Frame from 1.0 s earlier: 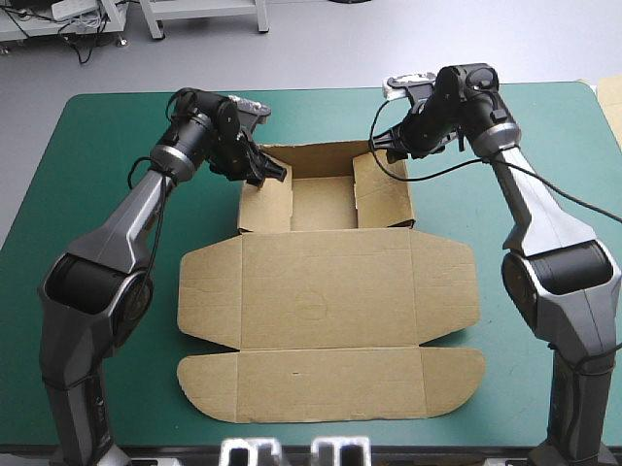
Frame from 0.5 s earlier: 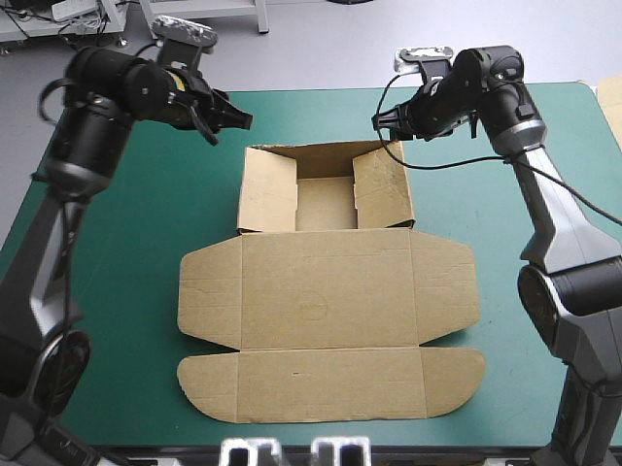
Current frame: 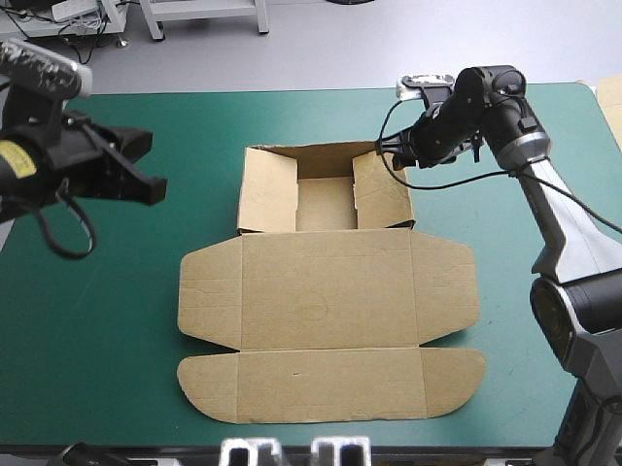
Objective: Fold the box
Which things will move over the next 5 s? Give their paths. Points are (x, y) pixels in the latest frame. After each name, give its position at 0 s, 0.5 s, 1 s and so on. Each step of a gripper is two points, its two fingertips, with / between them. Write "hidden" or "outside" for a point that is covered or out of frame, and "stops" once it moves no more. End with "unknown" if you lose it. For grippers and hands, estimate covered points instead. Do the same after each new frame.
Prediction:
brown cardboard box: (328, 286) (332, 290) (350, 288) (435, 265) (495, 252) (515, 256) stops
left gripper: (163, 190)/(150, 139) (127, 318)/(119, 243) (97, 421)/(94, 327) (97, 420)/(94, 327) (97, 419)/(94, 327) (96, 417)/(92, 325) (94, 417)/(87, 323) (120, 400)/(108, 316) (141, 419)/(132, 337) (155, 449)/(150, 369) (154, 452)/(150, 372)
right gripper: (380, 148)/(397, 166) (387, 170)/(399, 181) (412, 185)/(420, 190) (513, 169)/(522, 174) (584, 166)/(593, 172) (607, 185)/(615, 193) outside (550, 124)/(575, 146) (518, 224)/(547, 218) (481, 365)/(499, 328) (472, 413)/(491, 362)

